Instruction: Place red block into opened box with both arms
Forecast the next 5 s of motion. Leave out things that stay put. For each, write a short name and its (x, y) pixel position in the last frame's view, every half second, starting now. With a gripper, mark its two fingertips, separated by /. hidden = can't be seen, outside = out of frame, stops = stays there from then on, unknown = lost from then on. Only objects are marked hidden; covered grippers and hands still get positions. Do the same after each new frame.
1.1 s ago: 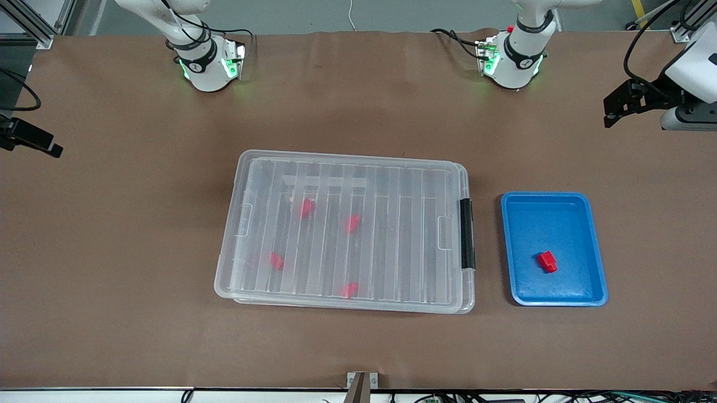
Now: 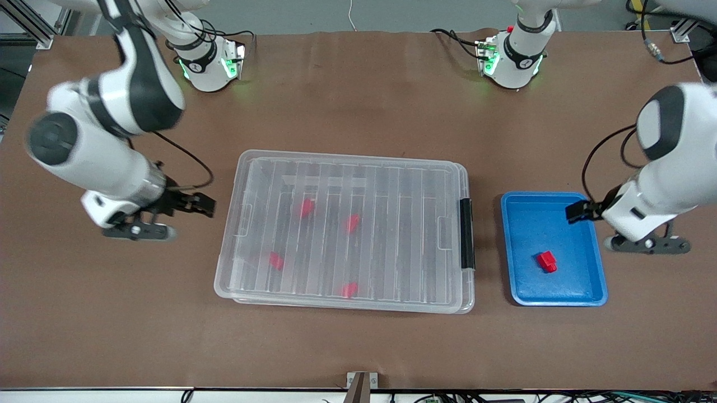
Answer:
clear plastic lid: (343, 229) (343, 229) (343, 229) (300, 227) (275, 226) stops
red block: (547, 262) (547, 262) (547, 262) (549, 264) (551, 266) (555, 266) (487, 230) (436, 235) hidden hidden hidden
robot's left gripper: (571, 219)/(613, 220) (552, 251)/(587, 250) (539, 258)/(569, 253) (540, 260)/(561, 256) (544, 262)/(555, 259) (552, 263)/(565, 261) (476, 221)/(491, 219) (425, 227)/(438, 227) (408, 235)/(419, 235) (404, 238)/(417, 238) (403, 241)/(436, 241)
robot's right gripper: (172, 211)/(209, 213) (208, 223)/(242, 223) (203, 224)/(237, 224) (157, 220)/(193, 221) (129, 216)/(165, 217) (93, 217)/(134, 222) (16, 144)/(59, 154) (8, 133)/(51, 142) stops

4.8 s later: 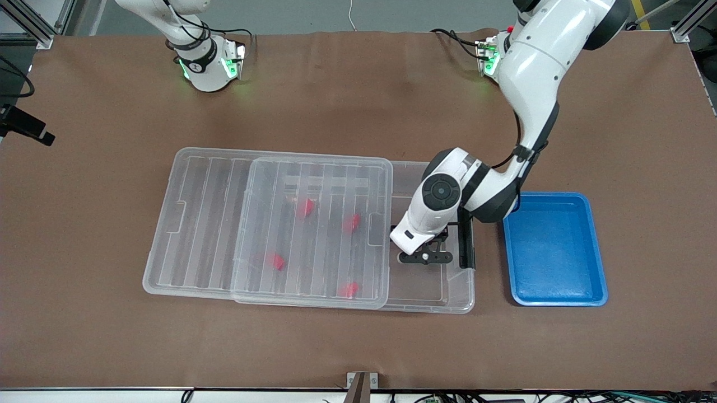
clear plastic lid: (272, 226) (272, 226) (272, 226) (273, 226) (284, 226) (313, 228) (321, 229) (330, 229) stops
robot's left gripper: (399, 241)/(427, 241) (433, 239)/(470, 238) (508, 224)/(551, 220) (561, 185)/(610, 179) (624, 140)/(677, 138) (616, 127)/(668, 126) (615, 127)/(666, 126) (611, 127)/(662, 126) stops
robot's right gripper: (9, 133)/(52, 142) (15, 138)/(57, 144) (91, 218)/(102, 215) (132, 232)/(132, 232) (170, 230)/(170, 230) (201, 230)/(201, 230) (215, 230)/(216, 230) (220, 230)/(220, 230) (207, 234)/(214, 231) (86, 215)/(120, 208) (25, 159)/(67, 161)

